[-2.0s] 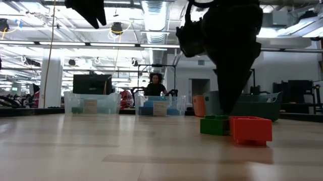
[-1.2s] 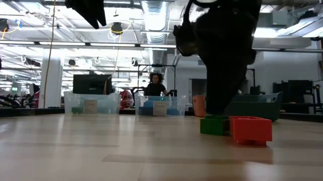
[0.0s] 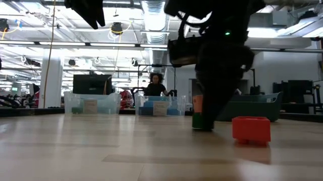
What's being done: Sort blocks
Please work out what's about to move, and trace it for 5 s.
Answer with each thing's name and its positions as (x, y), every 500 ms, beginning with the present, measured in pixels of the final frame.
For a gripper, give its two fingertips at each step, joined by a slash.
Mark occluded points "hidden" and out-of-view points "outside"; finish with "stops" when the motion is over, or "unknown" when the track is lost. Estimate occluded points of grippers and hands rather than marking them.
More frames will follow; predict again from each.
green block: (203, 121) (154, 71) (138, 38) hidden hidden hidden hidden hidden (117, 33) (97, 92) (95, 102)
robot's left gripper: (98, 29)/(104, 26) (103, 37)/(104, 38) (116, 38)/(118, 38) (131, 30)/(129, 33) (151, 7)/(146, 2) outside outside (159, 2)/outside (124, 33)/(124, 30) (98, 87)/(99, 87) (95, 98)/(97, 99)
robot's right gripper: (205, 128)/(205, 126) (157, 73)/(160, 77) (137, 32)/(139, 40) (137, 20)/(138, 29) outside/(150, 9) outside outside outside/(152, 4) (160, 19)/(158, 38) (151, 27)/(153, 46) (180, 22)/(181, 42)

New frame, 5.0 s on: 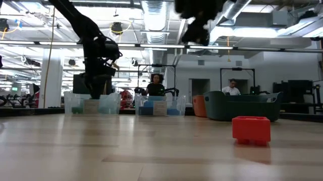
red block: (251, 130) (251, 130) (251, 130) (251, 130) (247, 126) (223, 104) (199, 83) hidden hidden hidden hidden
robot's left gripper: (95, 98)/(97, 99) (110, 66)/(115, 66) (110, 50)/(117, 47) (107, 41)/(116, 35) (101, 43)/(110, 38) (97, 44)/(105, 40) (99, 44)/(108, 38) (100, 43)/(108, 38) (106, 39)/(113, 34) (103, 37)/(108, 27) (96, 50)/(100, 39)
robot's right gripper: (180, 22)/(181, 42) (224, 23)/(209, 38) (276, 47)/(237, 55) (263, 93)/(221, 94) (269, 117)/(224, 112) (250, 133)/(227, 130) (200, 88)/(196, 88) (209, 88)/(212, 89) (213, 96)/(220, 99) (224, 51)/(230, 57) (253, 39)/(258, 50)

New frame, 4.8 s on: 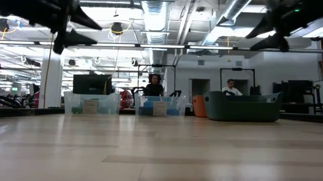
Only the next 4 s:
robot's left gripper: (99, 40)/(104, 28) (97, 51)/(100, 41) (93, 64)/(94, 60) (83, 90)/(84, 89) (83, 89)/(83, 89) (83, 89)/(83, 89) (86, 64)/(86, 63) (85, 55)/(85, 53) (85, 55)/(85, 54)
robot's right gripper: (244, 39)/(249, 49) (256, 44)/(260, 57) (257, 44)/(259, 58) (247, 57)/(250, 70) (247, 61)/(250, 72) stops

